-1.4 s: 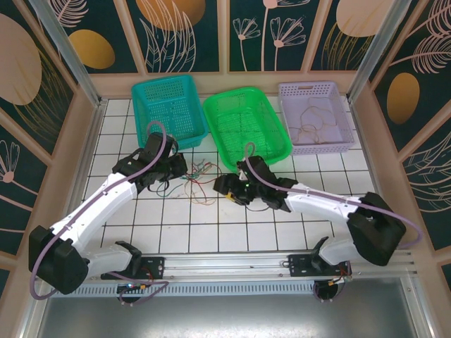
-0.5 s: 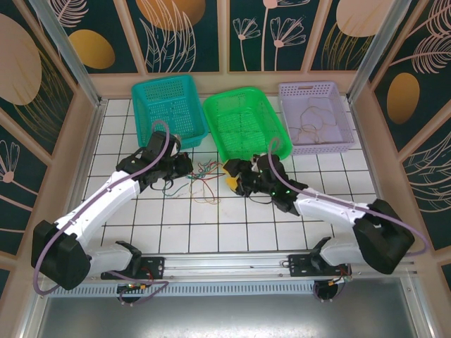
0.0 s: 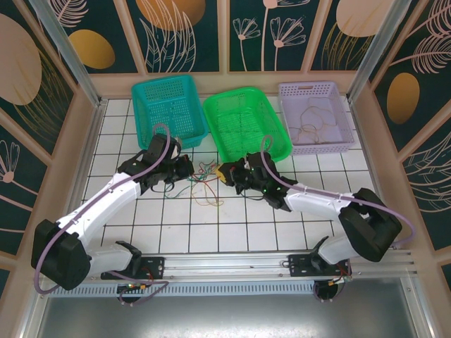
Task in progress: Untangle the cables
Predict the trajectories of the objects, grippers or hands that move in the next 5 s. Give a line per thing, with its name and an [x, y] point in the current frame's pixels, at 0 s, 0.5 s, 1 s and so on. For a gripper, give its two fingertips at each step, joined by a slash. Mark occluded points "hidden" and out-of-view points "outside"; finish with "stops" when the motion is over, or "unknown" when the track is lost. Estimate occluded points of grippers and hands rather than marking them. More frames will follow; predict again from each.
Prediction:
red cable: [207, 177] [225, 167] [243, 156] [255, 148] [242, 149] [233, 154] [227, 163] [222, 174] [219, 176] [219, 174] [218, 172]
red cable: [208, 173] [219, 176] [230, 180] [239, 182] stops
yellow cable: [205, 190] [209, 191] [214, 191] [218, 191] [225, 189] stops
teal cable: [188, 181] [197, 185] [206, 189] [214, 192] [217, 192] stops
teal cable: [199, 175] [205, 178] [210, 182] [215, 184] stops
robot's left gripper: [191, 169]/[191, 169] [183, 167]/[183, 167] [168, 176]/[168, 176] [165, 158]/[183, 152] [204, 142]/[208, 122] [222, 142]/[220, 123] [218, 132]/[218, 132] [208, 125]/[208, 125] [203, 125]/[203, 125] [177, 124]/[187, 112] [196, 156]/[194, 133]
robot's right gripper: [217, 170]/[217, 170] [269, 155]/[269, 156] [268, 150]/[268, 151] [261, 130]/[262, 130] [244, 136]/[245, 136] [229, 143]/[229, 143] [224, 150]/[224, 149] [209, 162]/[209, 162] [204, 165]/[204, 165] [211, 167]/[211, 167] [212, 164]/[212, 164]

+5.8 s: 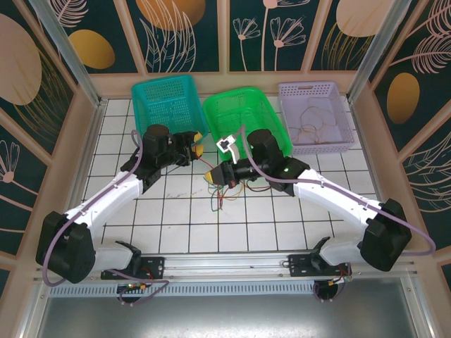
red cable: [215, 180] [216, 177] [221, 170] [231, 141] [240, 140] [239, 135] stops
robot's left gripper: [202, 145]/[200, 137] [192, 119]/[192, 119] [195, 111]/[198, 111] [155, 108]/[178, 99] [160, 145]/[178, 136] [186, 182]/[198, 175] [204, 191]/[213, 185] [210, 188]/[217, 183] [215, 188]/[215, 188] [210, 184]/[210, 184] [199, 183]/[210, 173]
robot's right gripper: [206, 176]/[206, 176] [209, 180]/[209, 180] [208, 181]/[209, 181] [230, 131]/[230, 131] [241, 112]/[243, 113] [245, 128]/[258, 131] [246, 189]/[255, 194] [235, 189]/[241, 195] [241, 194]/[241, 194] [243, 193]/[250, 199] [258, 116]/[268, 122]

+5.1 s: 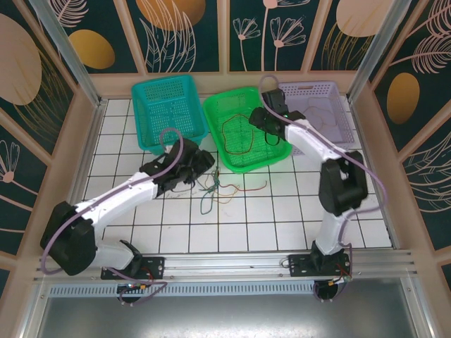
red cable: [237, 134] [236, 125] [235, 116] [231, 114] [223, 123] [224, 120] [194, 63] [181, 99] [174, 120] stops
robot's left gripper: [198, 170]/[210, 161] [196, 138]/[208, 129] [194, 139]/[207, 130] [190, 124]/[198, 105] [206, 134]/[205, 114] [210, 112]/[210, 112] [179, 51]/[180, 51] [163, 109]/[169, 99] [158, 114]/[167, 104] [190, 198]/[197, 189] [194, 204]/[202, 194]
robot's right gripper: [255, 118]/[266, 123] [250, 129]/[258, 131] [255, 124]/[255, 124] [239, 72]/[239, 72] [228, 84]/[229, 84] [234, 98]/[234, 98] [248, 87]/[260, 94] [247, 102]/[259, 108] [237, 140]/[249, 143] [236, 190]/[247, 194] [231, 193]/[239, 198]

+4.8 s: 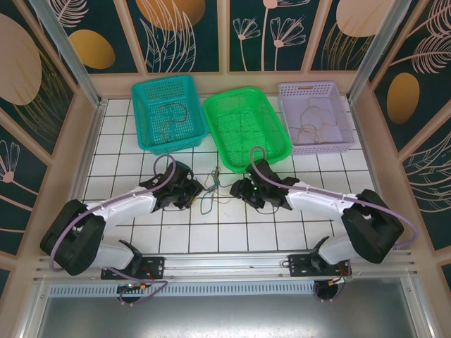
red cable: [236, 185] [236, 185] [236, 185] [236, 184] [237, 182] [238, 182] [238, 188] [236, 196] [221, 205] [216, 204] [238, 194]
yellow cable: [221, 191] [221, 191] [221, 191] [222, 191] [223, 191] [226, 190] [236, 191] [241, 190] [230, 187] [222, 189] [239, 184]
teal cable: [209, 193] [209, 193] [209, 193] [210, 190] [212, 188] [211, 186] [205, 187] [201, 185] [206, 174] [211, 172] [224, 168]
teal cable: [211, 184] [211, 184] [211, 184] [212, 183] [214, 181] [215, 179] [212, 182] [211, 182] [215, 176] [218, 174] [229, 168]
robot's left gripper: [196, 197]/[201, 190] [195, 221]/[204, 207] [208, 219]/[211, 206] [208, 212]/[209, 205] [206, 210]/[207, 199] [210, 206]/[210, 203] [188, 207]/[188, 207] [176, 183]/[176, 183] [184, 166]/[184, 166] [189, 162]/[189, 162] [187, 152]/[187, 152]
robot's right gripper: [233, 193]/[243, 198] [230, 195]/[235, 199] [234, 201]/[236, 203] [235, 201]/[238, 202] [236, 199]/[238, 201] [237, 199]/[237, 199] [248, 195]/[248, 195] [285, 190]/[285, 190] [256, 183]/[268, 186] [209, 200]/[229, 192] [216, 188]/[218, 187]

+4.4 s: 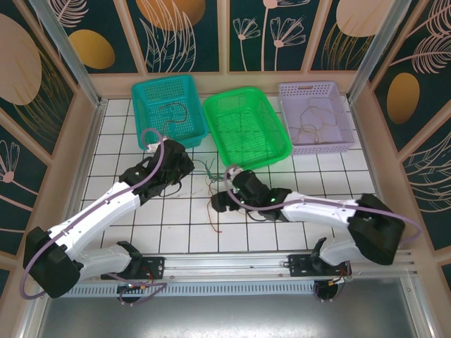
red cable: [212, 206] [234, 196] [255, 186] [262, 181] [259, 163] [258, 159] [259, 157] [261, 155] [276, 156] [288, 160] [274, 175]
yellow cable: [218, 190] [236, 185] [253, 181] [260, 180] [258, 169] [258, 167] [258, 165] [259, 162] [270, 162] [278, 164] [272, 175]
teal cable: [208, 173] [221, 169] [235, 164] [244, 160] [243, 144] [242, 141] [233, 136] [222, 131] [188, 117] [156, 110] [161, 123]
teal cable: [216, 175] [227, 169] [239, 163] [246, 158] [245, 143] [245, 139] [238, 136] [229, 133] [197, 121] [164, 118] [171, 132]
robot's left gripper: [188, 161]/[188, 161] [189, 154]/[189, 154] [150, 116]/[150, 116] [167, 123]/[170, 120] [198, 148]/[216, 147] [206, 139]/[226, 146] [219, 133]/[227, 136] [211, 122]/[211, 122] [158, 92]/[158, 92] [109, 83]/[109, 83] [137, 86]/[137, 86]
robot's right gripper: [215, 198]/[233, 192] [210, 188]/[220, 185] [247, 178]/[248, 178] [258, 174]/[259, 174] [248, 151]/[249, 151] [246, 153]/[247, 153] [246, 153]/[247, 153] [256, 152]/[257, 152] [279, 149]/[280, 149] [298, 155]/[298, 156] [250, 180]/[250, 180]

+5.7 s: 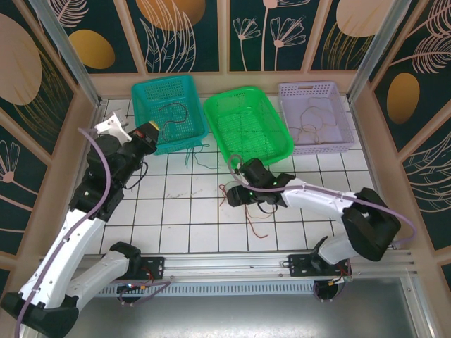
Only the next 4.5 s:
teal cable: [186, 149] [186, 149] [187, 150] [187, 150] [177, 152] [175, 155] [182, 163] [187, 173] [191, 183] [195, 186]
teal cable: [201, 157] [202, 157] [204, 157] [204, 156] [249, 144] [282, 134] [285, 130] [269, 133] [254, 137] [249, 137]
robot's left gripper: [153, 123]/[153, 123] [152, 127]/[152, 127] [153, 127]/[153, 127] [153, 127]/[153, 126] [136, 130]/[136, 130] [134, 139]/[134, 139] [167, 156]/[167, 155] [169, 175]/[174, 169] [164, 161]/[177, 150] [187, 150]/[200, 145]
robot's right gripper: [231, 198]/[245, 194] [221, 162]/[229, 173] [212, 156]/[213, 173] [211, 159]/[211, 164] [249, 145]/[249, 145] [324, 142]/[324, 142] [307, 125]/[307, 125] [276, 130]/[277, 130] [273, 128]/[274, 128] [276, 125]/[277, 126]

